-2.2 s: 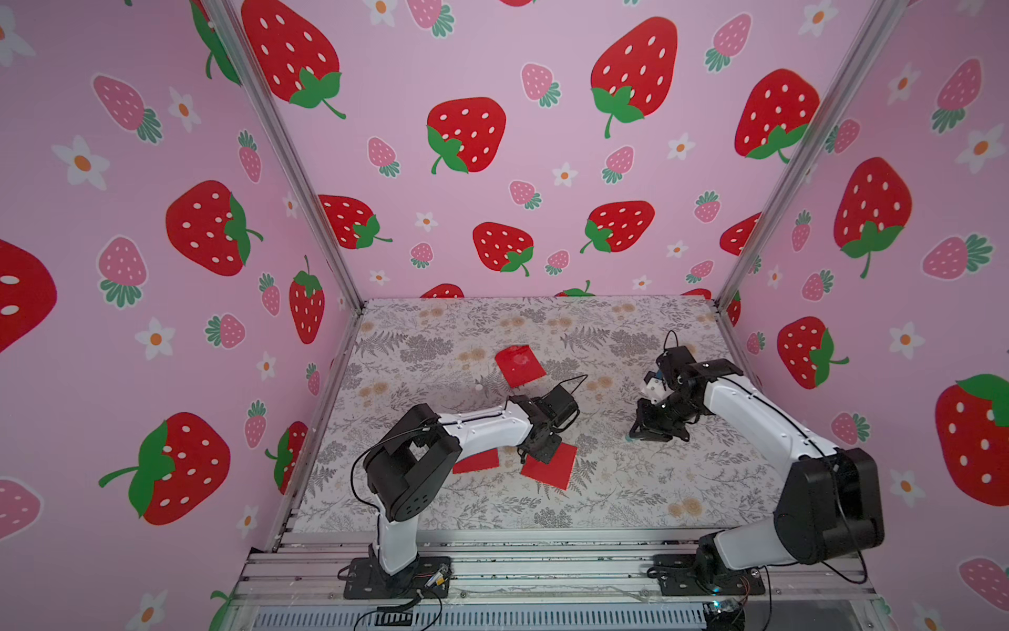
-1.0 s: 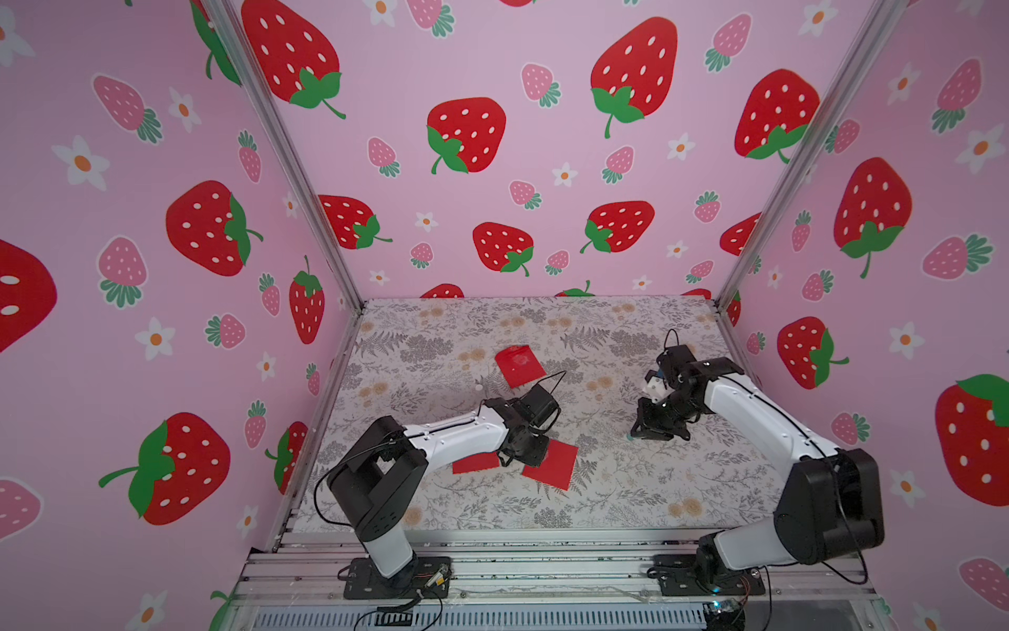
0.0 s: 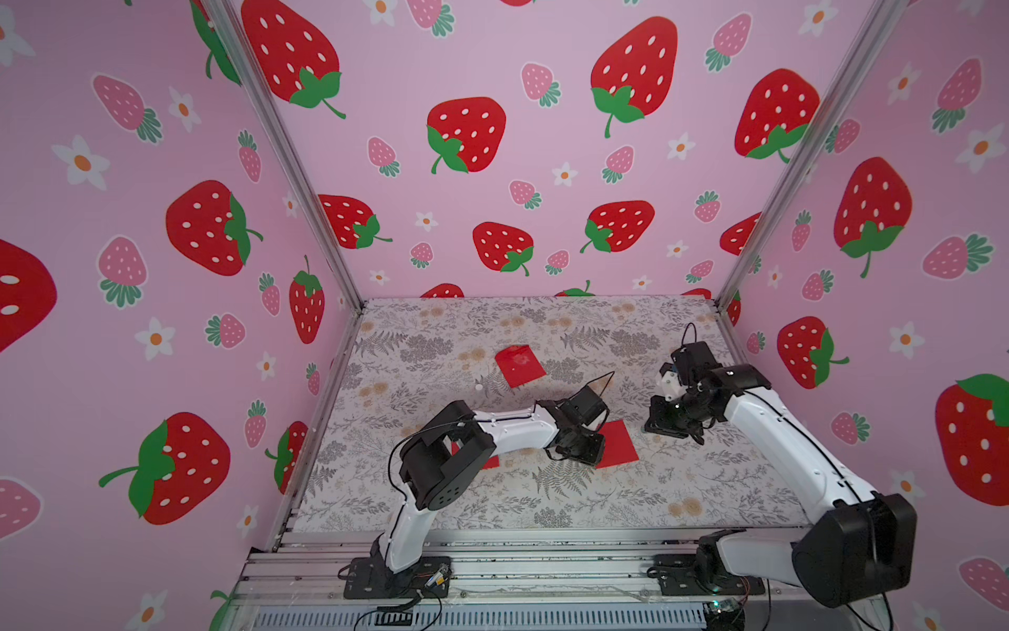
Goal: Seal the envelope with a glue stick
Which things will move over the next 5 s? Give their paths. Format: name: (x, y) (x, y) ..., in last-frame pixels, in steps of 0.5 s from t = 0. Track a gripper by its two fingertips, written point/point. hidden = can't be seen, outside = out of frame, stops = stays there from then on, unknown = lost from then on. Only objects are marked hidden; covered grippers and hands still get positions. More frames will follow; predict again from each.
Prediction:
red envelope: (475, 446) (475, 446) (475, 446) (475, 453) (478, 470) (485, 488) (487, 491) (492, 487) (506, 477) (513, 469) (515, 464)
robot's left gripper: (592, 457)/(600, 459) (592, 440)/(604, 447) (470, 408)/(496, 417) (455, 417)/(485, 418) (455, 450)/(484, 445) (465, 464)/(496, 460) (475, 459)/(499, 469) (486, 457)/(496, 463) (500, 450)/(502, 451) (515, 426)/(519, 427) (499, 420)/(513, 421)

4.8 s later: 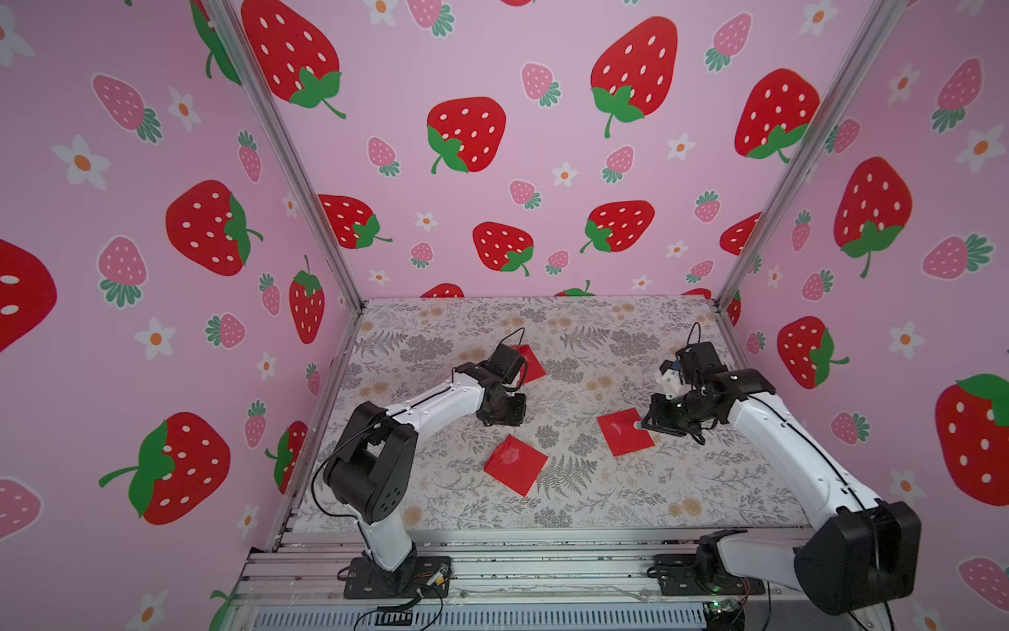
red envelope: (515, 464) (515, 464) (515, 464) (515, 464) (538, 462) (561, 465) (561, 467) (562, 467) (566, 469) stops
glue stick: (645, 423) hidden hidden hidden hidden hidden (560, 441) (554, 447) (558, 449) stops
robot's left gripper: (508, 418)/(521, 420) (483, 439)/(499, 440) (480, 462)/(496, 464) (484, 462)/(492, 464) (512, 468)/(514, 468) (533, 470)/(539, 472) (530, 473)/(536, 475) (537, 477)/(538, 478) stops
robot's right gripper: (640, 423)/(646, 424) (611, 420)/(618, 421) (588, 412)/(595, 412) (585, 413)/(592, 413) (587, 417)/(594, 417) (579, 434)/(586, 434) (561, 445)/(568, 444) (557, 450)/(564, 449) (562, 452)/(569, 451) (559, 458)/(566, 457) (569, 460)/(576, 458)

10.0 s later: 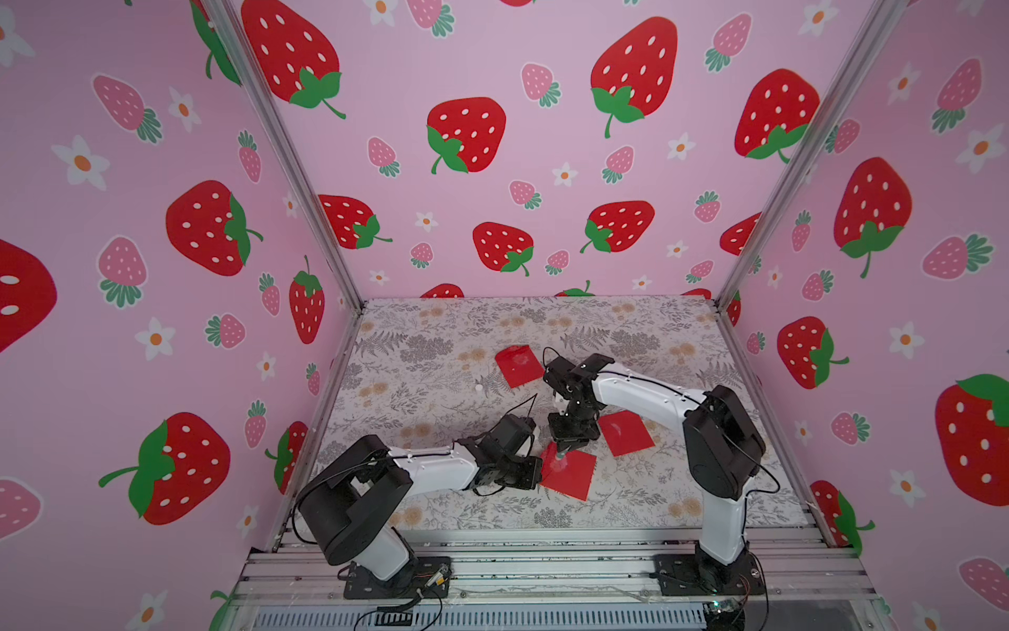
red envelope: (569, 472) (568, 472) (568, 472) (568, 472) (568, 472) (567, 473) (556, 470) (539, 470) stops
glue stick: (563, 446) (560, 445) (557, 446) (555, 448) (557, 450) (555, 452) (564, 444) (591, 429) (603, 433) stops
robot's left gripper: (540, 478)/(540, 479) (540, 479)/(540, 479) (539, 478)/(540, 478) (539, 478)/(540, 478) (539, 478)/(540, 478) (539, 478)/(540, 478) (532, 478)/(532, 478) (502, 478)/(511, 480) (509, 450)/(516, 452) stops
robot's right gripper: (567, 447)/(574, 446) (555, 446)/(562, 446) (562, 446)/(569, 446) (559, 451)/(566, 450) (556, 456)/(563, 455) (561, 458)/(568, 456) (556, 454)/(562, 453) (592, 432)/(598, 433) (601, 434)/(608, 435) stops

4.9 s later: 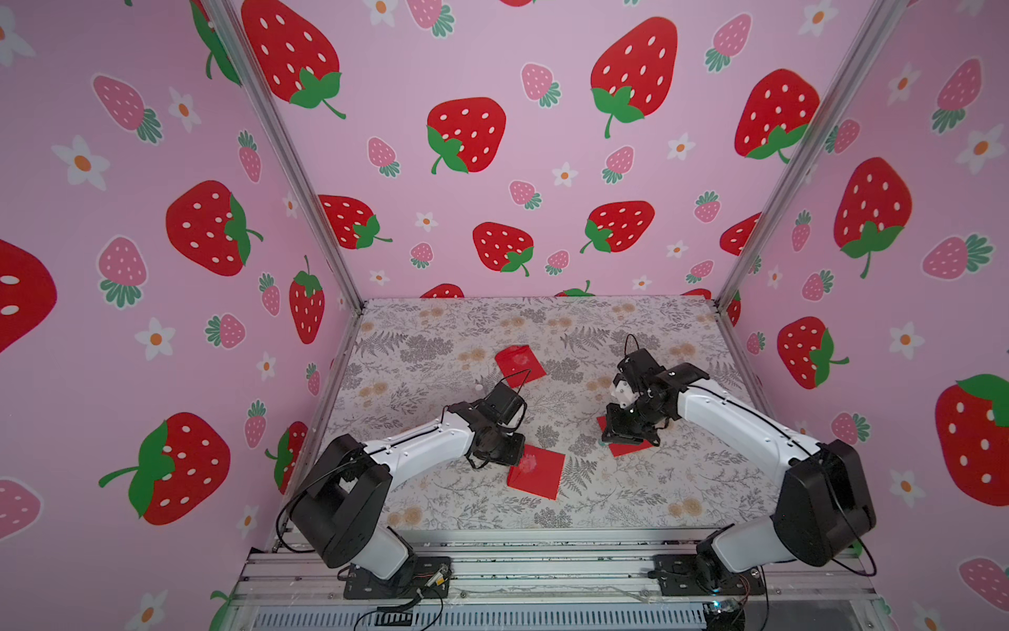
robot's left gripper: (512, 456)/(515, 456) (502, 446)/(503, 446) (511, 449)/(518, 450) (515, 456)/(518, 457) (507, 455)/(507, 455) (520, 465)/(520, 465) (524, 466)/(534, 469) (523, 467)/(526, 467) stops

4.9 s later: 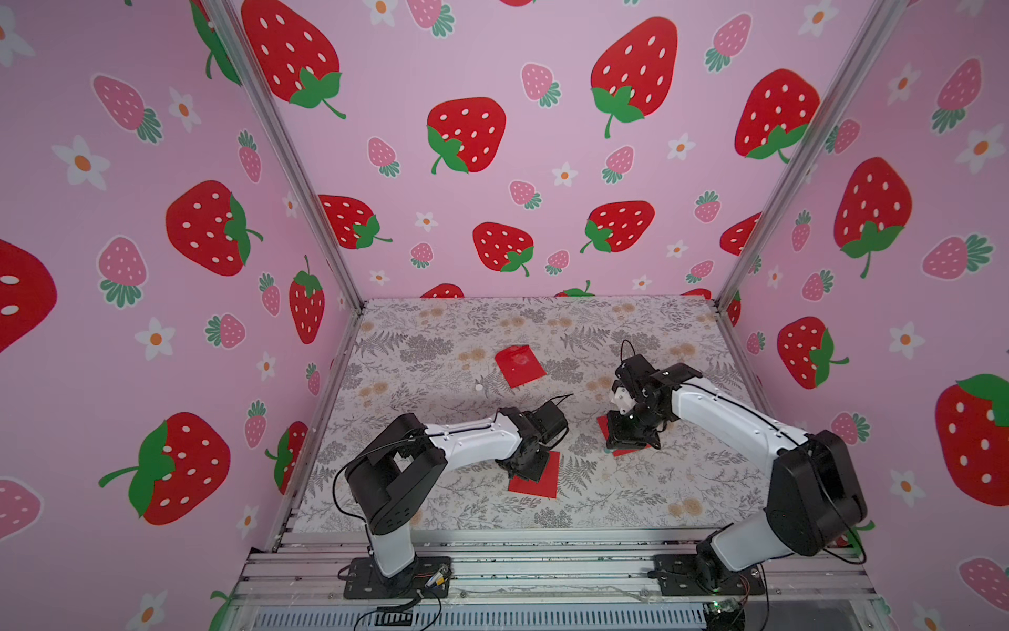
robot's left gripper: (521, 470)/(525, 472) (521, 467)/(526, 470) (519, 472)/(523, 475) (518, 472)/(524, 475) (522, 458)/(528, 461) (519, 460)/(523, 462) (520, 451)/(525, 453) (519, 454)/(523, 456) (518, 450)/(523, 453) (510, 401)/(520, 404) (506, 358)/(519, 364)
robot's right gripper: (613, 448)/(619, 449) (613, 444)/(620, 445) (612, 442)/(619, 442) (613, 441)/(620, 442) (615, 441)/(622, 442) (616, 443)/(624, 443) (616, 441)/(623, 442) (615, 441)/(622, 441) (616, 440)/(623, 441) (616, 430)/(623, 431) (616, 427)/(623, 428)

